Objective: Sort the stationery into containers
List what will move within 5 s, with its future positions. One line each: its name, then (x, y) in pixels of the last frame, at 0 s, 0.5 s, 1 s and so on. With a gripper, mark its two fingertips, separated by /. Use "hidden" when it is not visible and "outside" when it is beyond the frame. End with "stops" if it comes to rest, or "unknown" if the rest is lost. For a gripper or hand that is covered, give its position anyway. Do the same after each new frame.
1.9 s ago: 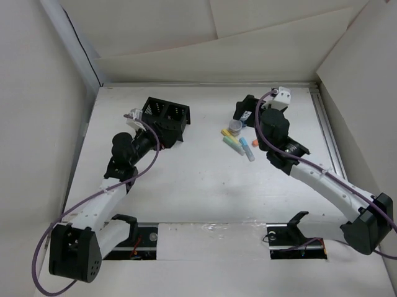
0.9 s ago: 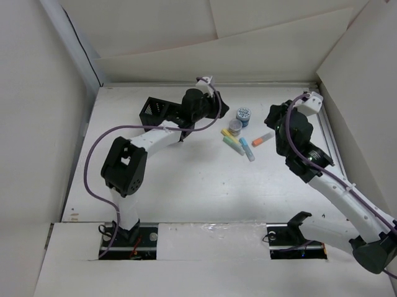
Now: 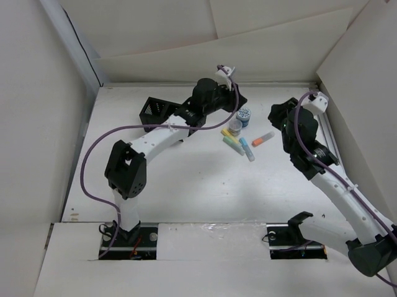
blue patterned round tub: (243, 116) hidden hidden hidden hidden hidden (192, 77) hidden (155, 101) (156, 107) hidden
robot's left gripper: (242, 98)/(246, 100) (238, 116)/(253, 123) (237, 108)/(255, 115) (234, 113)/(251, 120) (237, 113)/(251, 119) (237, 113)/(248, 118) (220, 75)/(233, 76) (155, 92)/(168, 86) (144, 97)/(157, 90) (147, 106)/(159, 100) (149, 104)/(164, 97)
robot's right gripper: (275, 105)/(281, 109) (273, 98)/(291, 111) (272, 98)/(290, 110) (264, 99)/(283, 108) (261, 99)/(279, 108) (261, 99)/(280, 108) (284, 99)/(299, 107) (237, 119)/(245, 121) (230, 119)/(244, 123) (229, 121)/(244, 124) (228, 121)/(246, 126)

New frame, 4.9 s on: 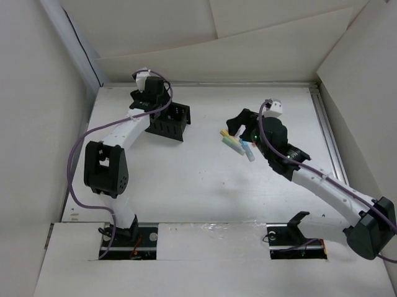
robot's left gripper: (147, 105)/(162, 98) (187, 99)/(198, 96) (227, 128)/(243, 131) (229, 122)/(245, 125) (228, 125)/(240, 128) (228, 125)/(239, 127) (222, 104)/(234, 105) (176, 85)/(189, 81) (151, 100)/(163, 95) (149, 105)/(161, 100) (148, 107)/(163, 100)
robot's right gripper: (228, 121)/(246, 125) (256, 118)/(256, 118) (258, 113)/(274, 122) (252, 116)/(268, 123) (251, 116)/(267, 123) (252, 116)/(268, 123) (255, 115)/(271, 122) (254, 115)/(270, 122) (250, 116)/(266, 123) stops

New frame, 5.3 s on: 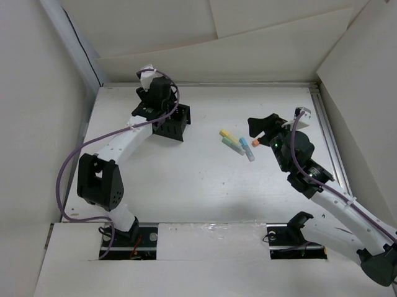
orange highlighter: (263, 139) (263, 139) (263, 139) (263, 139) (258, 143) hidden hidden (256, 145) (255, 146) (246, 134) (215, 106)
robot's left gripper: (154, 100)/(167, 94) (224, 115)/(235, 116) (259, 124)/(273, 131) (260, 135)/(269, 140) (255, 143)/(259, 144) (250, 147)/(263, 152) (254, 137)/(268, 142) (254, 139)/(265, 144) (256, 139)/(260, 141) (253, 136)/(258, 137) (213, 92)/(218, 91)
robot's right gripper: (250, 118)/(262, 123) (270, 119)/(270, 119) (274, 120)/(277, 121) (272, 119)/(277, 121) (270, 119)/(275, 121) (268, 119)/(274, 121) (267, 119)/(272, 121) (264, 120)/(270, 122) (260, 120)/(270, 123) (275, 124)/(283, 127) (268, 121)/(277, 125)

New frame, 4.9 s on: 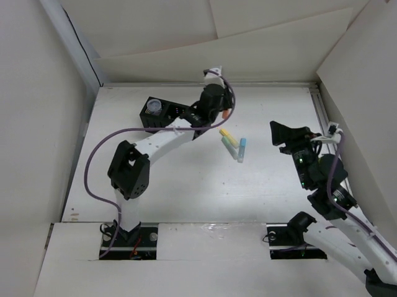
orange highlighter: (226, 106) (172, 102) hidden hidden hidden (174, 114) stops
green highlighter: (230, 147) (230, 147) (230, 147) (230, 147) (230, 147) (230, 147) (230, 147) (230, 148) (230, 149) (229, 149) (223, 152)
robot's left gripper: (225, 95)/(230, 94) (165, 93)/(169, 91) (164, 101)/(169, 99) (167, 102)/(171, 100) (164, 104)/(174, 100) (205, 109)/(207, 109) (222, 125)/(228, 125) (220, 130)/(227, 129) (220, 131)/(227, 130) (222, 129)/(229, 129) (226, 128)/(230, 127)
robot's right gripper: (272, 121)/(280, 125) (260, 122)/(270, 126) (260, 123)/(269, 126) (259, 123)/(269, 126) (258, 123)/(268, 126) (261, 125)/(261, 125) (259, 124)/(261, 125) stops

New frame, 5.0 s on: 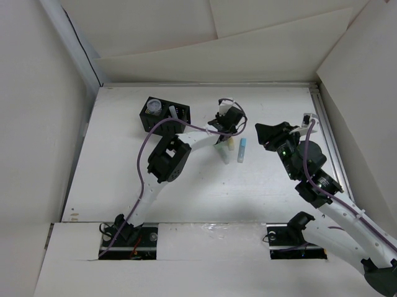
yellow highlighter: (230, 138) (225, 124) (194, 116) (176, 111) hidden hidden (170, 118) stops
robot's left gripper: (226, 128)/(230, 127) (220, 110)/(224, 109) (166, 87)/(170, 85) (159, 94)/(163, 92) (160, 98)/(164, 96) (159, 92)/(169, 87) (205, 110)/(214, 109) (218, 135)/(226, 135) (219, 139)/(227, 138) (216, 142)/(223, 142) (221, 139)/(226, 139)

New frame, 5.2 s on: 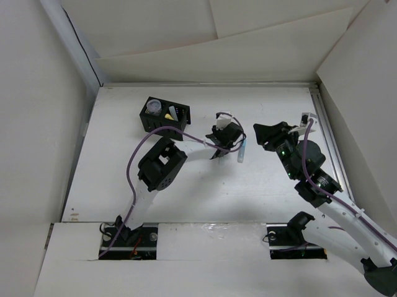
green highlighter: (222, 153) (215, 150) (213, 150) (213, 150) (213, 150) (213, 152) (211, 152) (203, 134) (190, 108) hidden hidden
robot's left gripper: (220, 140)/(226, 140) (222, 139)/(225, 139) (218, 114)/(225, 114) (225, 137)/(232, 142) (223, 141)/(230, 147) (222, 147)/(227, 152) (223, 146)/(226, 149) (212, 122)/(217, 124) (184, 88)/(189, 87) (171, 83)/(176, 82) (173, 90)/(178, 89)

